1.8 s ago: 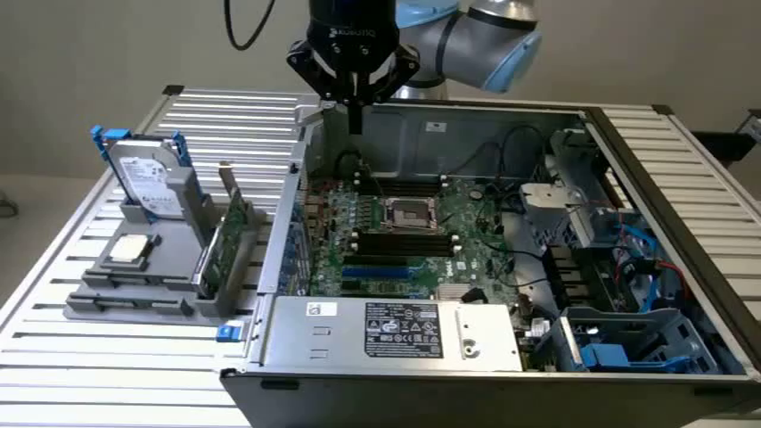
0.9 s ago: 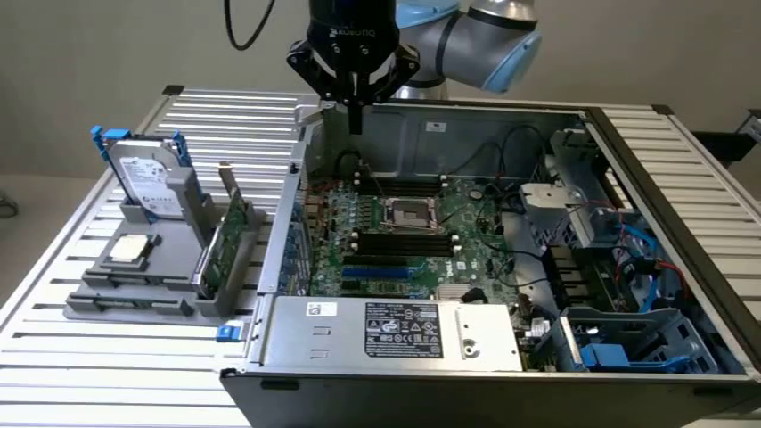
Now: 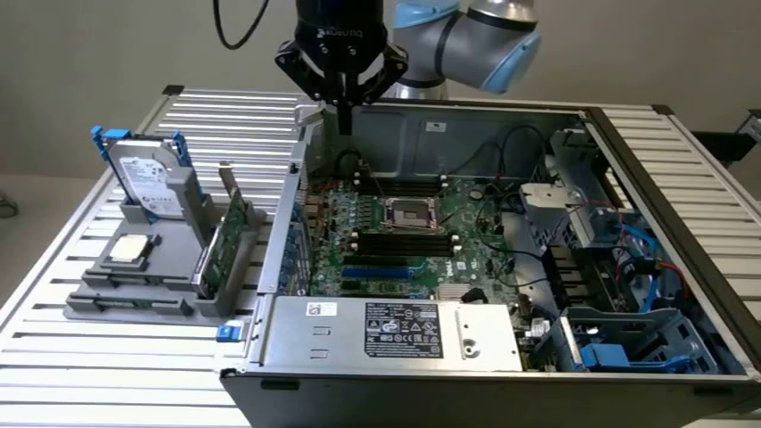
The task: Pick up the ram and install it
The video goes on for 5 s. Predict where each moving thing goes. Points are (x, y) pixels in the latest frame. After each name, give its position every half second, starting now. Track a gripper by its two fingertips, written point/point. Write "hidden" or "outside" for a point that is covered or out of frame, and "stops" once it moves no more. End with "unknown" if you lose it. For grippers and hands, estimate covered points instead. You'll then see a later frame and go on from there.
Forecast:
gripper: (347, 128)/(346, 127) (327, 129)/(326, 129) (306, 131)/(306, 131) (286, 133)/(285, 133) (269, 135)/(268, 135) (254, 138)/(254, 138) (239, 142)/(238, 142) (223, 146)/(222, 146) (205, 151)/(205, 151) (188, 155)/(187, 155) (170, 159)/(169, 159)

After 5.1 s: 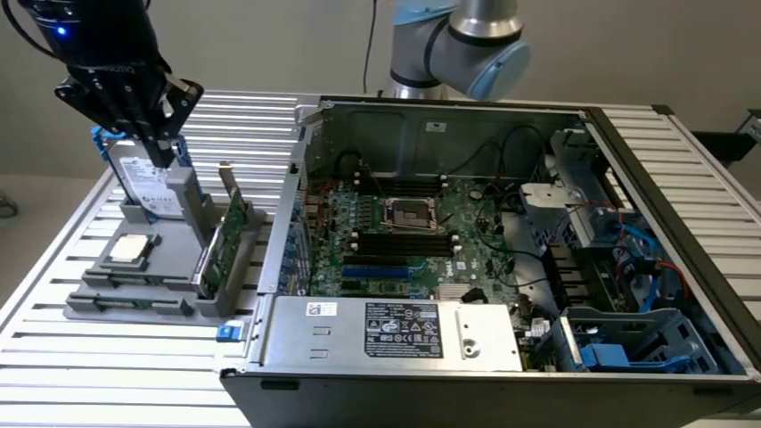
gripper: (166, 160)/(165, 160) (147, 164)/(147, 164) (129, 168)/(128, 168) (110, 173)/(109, 173) (92, 177)/(91, 177) stops

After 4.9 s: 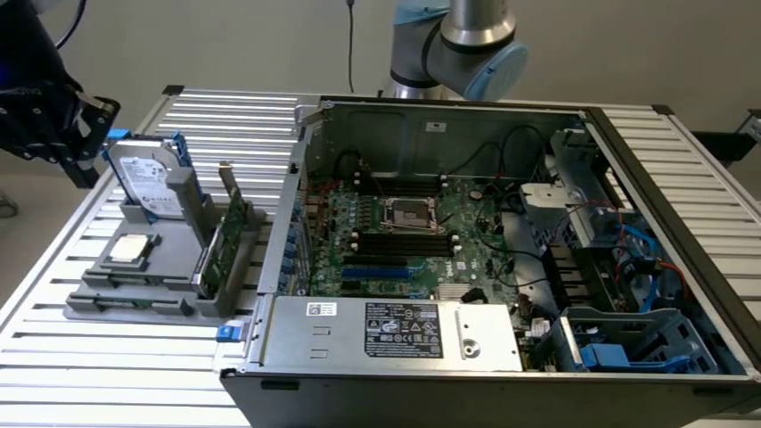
gripper: (88, 181)/(88, 181) (89, 182)/(88, 182) (89, 184)/(88, 184) (89, 185)/(88, 185) (90, 187)/(89, 187) (90, 189)/(89, 189) (90, 190)/(90, 191) (91, 192)/(90, 192) stops

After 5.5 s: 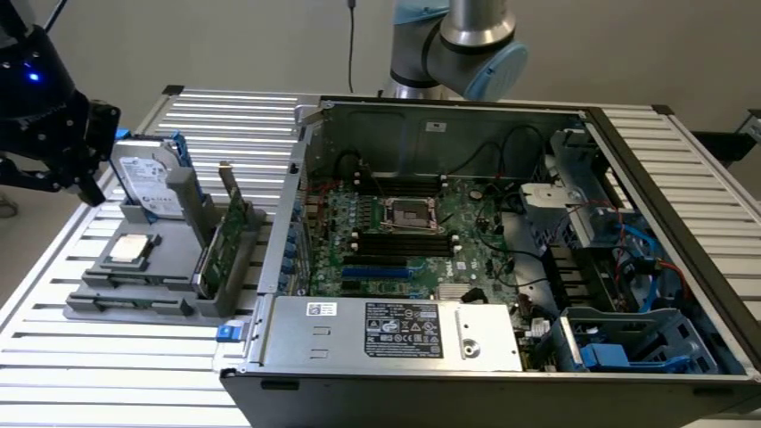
gripper: (93, 199)/(93, 200) (94, 201)/(93, 202) (94, 203)/(94, 203) (95, 205)/(95, 205) (95, 206)/(94, 207) (99, 206)/(87, 219) (98, 218)/(87, 232) (99, 228)/(88, 242) (101, 235)/(91, 250) (103, 242)/(94, 257) (106, 250)/(97, 264)

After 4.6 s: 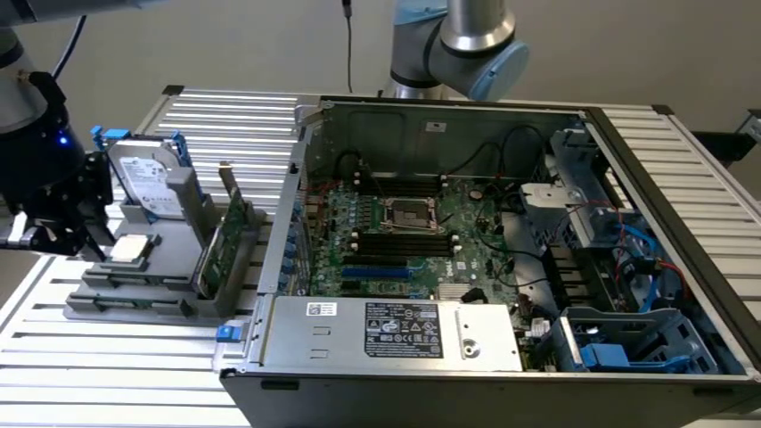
gripper: (104, 244)/(95, 259) (106, 251)/(98, 266) (109, 257)/(101, 272) (111, 263)/(103, 278) (114, 269)/(106, 284) (117, 275)/(109, 289) (119, 280)/(112, 295) (122, 285)/(115, 300) (125, 290)/(117, 305) (128, 294)/(121, 308) (131, 297)/(124, 311)

